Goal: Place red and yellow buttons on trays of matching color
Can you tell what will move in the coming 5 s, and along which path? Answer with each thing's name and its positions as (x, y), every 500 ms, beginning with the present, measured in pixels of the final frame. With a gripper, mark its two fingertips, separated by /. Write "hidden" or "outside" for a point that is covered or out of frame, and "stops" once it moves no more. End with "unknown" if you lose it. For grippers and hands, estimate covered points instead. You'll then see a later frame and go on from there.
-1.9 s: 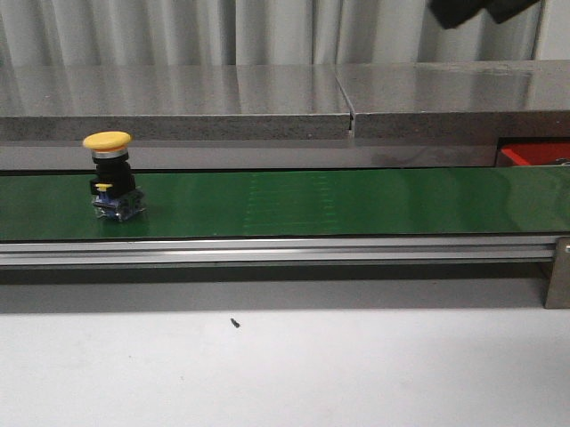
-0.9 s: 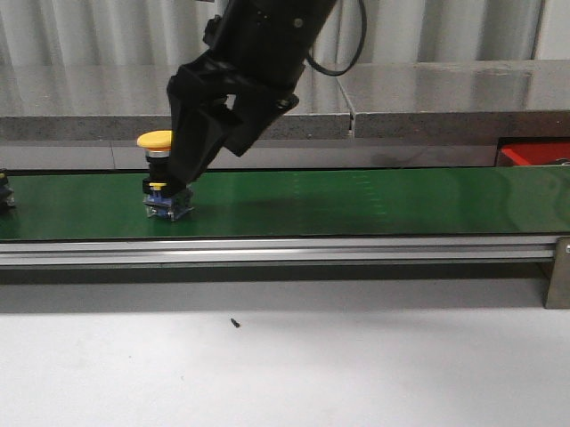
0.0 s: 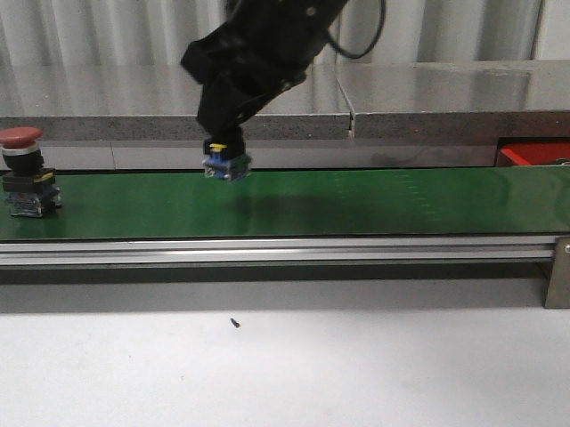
red push button: (28, 173) (52, 172) (76, 172) (103, 171) (127, 171) (153, 171) (181, 170) (208, 170) (233, 169) (254, 162) (269, 143)
robot's right gripper: (211, 117)/(239, 110) (446, 70)/(475, 67) outside outside outside outside outside (524, 81)/(568, 87) (358, 134)/(392, 129) (266, 152)/(296, 141) (248, 140)/(272, 134)

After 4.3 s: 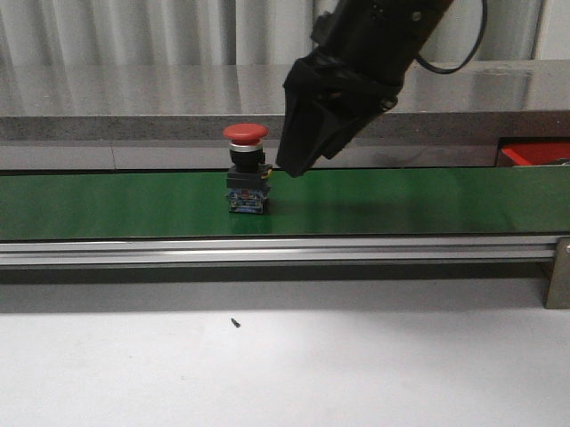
red push button: (248, 169) (263, 151) (272, 140) hidden hidden hidden hidden hidden hidden hidden hidden
robot's right gripper: (295, 161)/(325, 151) (248, 151)/(272, 144) (314, 101)/(337, 97) (492, 70)/(517, 69) outside outside outside outside outside outside outside

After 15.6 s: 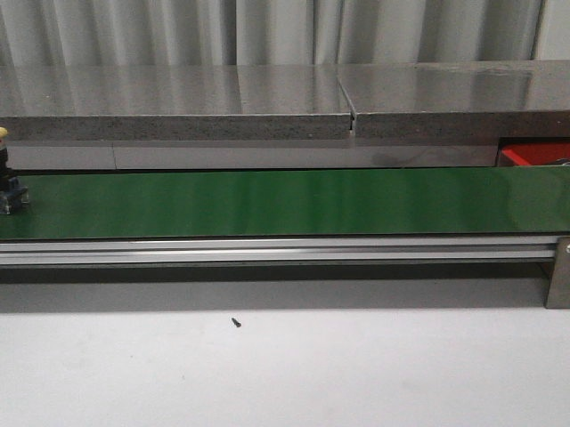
yellow push button: (2, 173) (18, 171) (39, 170) (66, 170) (91, 169) (111, 169) (134, 168) (155, 168) (176, 168) (198, 167) (222, 167)
robot's right gripper: outside outside outside outside outside outside outside outside outside (469, 23)/(501, 19) (323, 63)/(380, 56)

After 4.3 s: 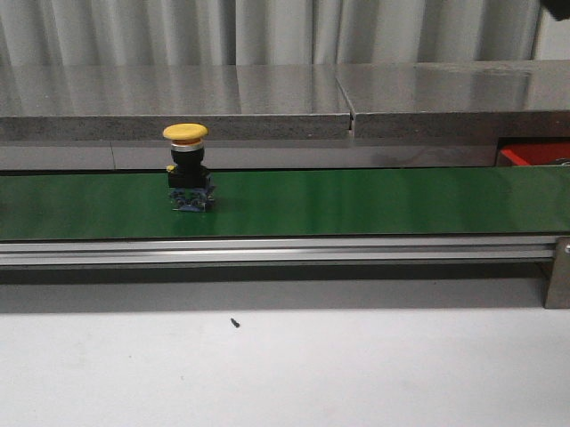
yellow push button: (189, 167) (213, 167) (237, 166) (263, 166) (294, 142) (404, 107) hidden hidden hidden hidden hidden
red push button: hidden hidden (7, 173) (29, 173) (54, 172) (75, 172) (98, 172) (123, 171) (147, 171) (169, 171) (194, 170)
robot's right gripper: (557, 5)/(560, 5) (379, 58)/(434, 49) (269, 79)/(326, 74) (233, 135)/(286, 128) (256, 148)/(286, 142) (355, 92)/(389, 88) outside outside outside outside outside

